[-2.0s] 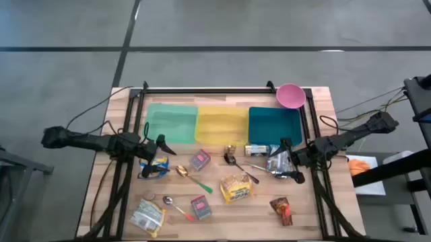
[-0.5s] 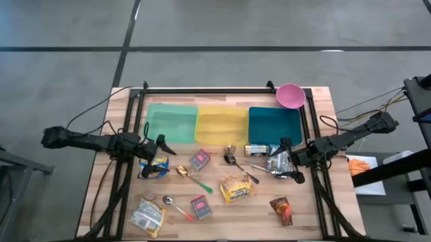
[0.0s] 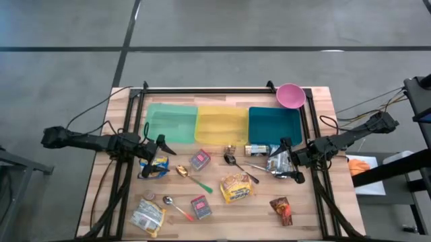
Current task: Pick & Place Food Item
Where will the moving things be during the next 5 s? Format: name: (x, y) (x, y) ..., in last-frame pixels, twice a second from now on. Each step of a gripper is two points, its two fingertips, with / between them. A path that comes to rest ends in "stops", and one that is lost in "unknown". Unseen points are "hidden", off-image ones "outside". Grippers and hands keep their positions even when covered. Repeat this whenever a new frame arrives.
robot's left gripper: (176, 155)/(170, 171) (176, 155)/(170, 172) (176, 155)/(170, 171) (176, 155)/(170, 172) (176, 155)/(169, 172) (176, 152)/(169, 169) (174, 149)/(166, 166) (176, 138)/(172, 153) stops
robot's right gripper: (275, 176)/(269, 158) (275, 176)/(269, 158) (275, 176)/(269, 158) (275, 176)/(269, 158) (275, 176)/(269, 158) (276, 175)/(268, 158) (283, 174)/(273, 156) (274, 167)/(268, 150) (267, 162)/(268, 146) (260, 174)/(263, 159) (262, 182)/(262, 166)

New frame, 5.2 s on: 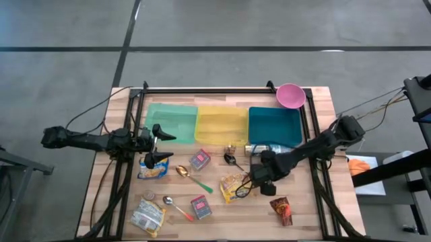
silver spoon: hidden (265, 171) (265, 172) (265, 172) (264, 168) (265, 158) (269, 135) (273, 132) (275, 131) (273, 133) (271, 134)
robot's right gripper: (263, 183)/(263, 167) (263, 177)/(263, 167) (264, 173)/(264, 170) (264, 172)/(264, 172) (261, 171)/(261, 171) (260, 158)/(260, 158) (268, 130)/(268, 130) (271, 126)/(271, 126) (273, 132)/(273, 132) (271, 135)/(271, 135) (269, 139)/(271, 135)

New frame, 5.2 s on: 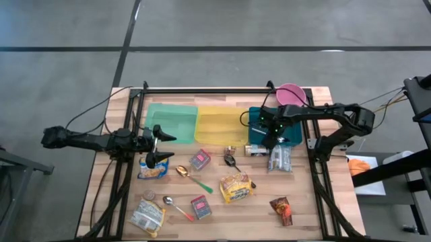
robot's right gripper: (269, 140)/(272, 134) (268, 141)/(273, 133) (270, 136)/(276, 129) (270, 142)/(274, 135) (270, 154)/(272, 150) (276, 162)/(277, 159) (280, 164)/(281, 162) (272, 173)/(275, 164) (268, 178)/(266, 167) (273, 175)/(269, 165) (272, 170)/(270, 165)

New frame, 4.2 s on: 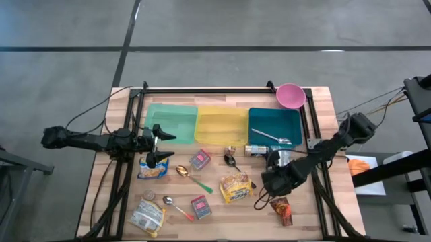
silver and blue snack bag: (279, 160) (279, 160) (279, 160) (277, 162) (275, 164) (271, 163) (264, 156) (258, 162) (246, 145) (238, 124) (235, 121)
robot's right gripper: (270, 177)/(267, 166) (272, 172)/(268, 163) (271, 169)/(270, 167) (270, 170)/(270, 170) (266, 169)/(266, 169) (262, 161)/(262, 161) (261, 150)/(261, 150) (254, 161)/(254, 161) (242, 140)/(242, 140) (233, 113)/(233, 112) (226, 111)/(226, 111)

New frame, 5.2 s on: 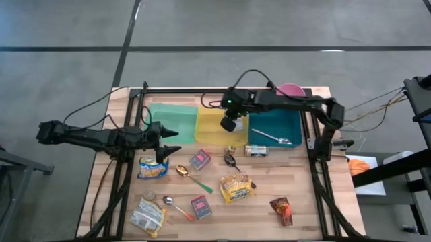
silver and blue snack bag: (234, 121) (236, 126) (237, 128) stops
robot's right gripper: (227, 114)/(227, 114) (225, 121)/(225, 121) (224, 122)/(224, 122) (226, 128)/(227, 124) (226, 129)/(228, 123) (225, 127)/(227, 121) (229, 125)/(232, 119) (249, 147)/(251, 140) (265, 170)/(270, 164) (280, 185)/(285, 182) (286, 197)/(291, 193)

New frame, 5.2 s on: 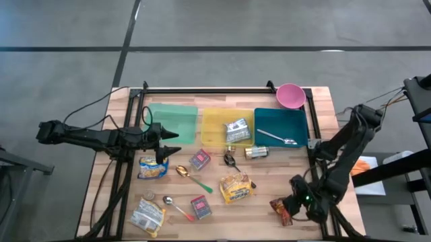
brown snack packet: (282, 210) (279, 215) (279, 215) (277, 215) (275, 214) (267, 212) (248, 200) (233, 190) (220, 178) (215, 177) (215, 177)
robot's left gripper: (179, 136)/(181, 149) (179, 135)/(181, 148) (180, 135)/(182, 148) (180, 135)/(182, 148) (180, 135)/(181, 148) (185, 144)/(181, 158) (199, 158)/(193, 172) (210, 166)/(205, 179) (211, 167)/(206, 181) (210, 167)/(205, 181) (209, 171)/(207, 177)
robot's right gripper: (285, 204)/(290, 201) (286, 209)/(291, 205) (283, 217)/(288, 213) (280, 219)/(284, 216) (280, 219)/(280, 219) (271, 215)/(271, 215) (251, 201)/(251, 201) (238, 192)/(238, 192) (225, 182)/(225, 182) (219, 177)/(219, 177) (219, 179)/(219, 179)

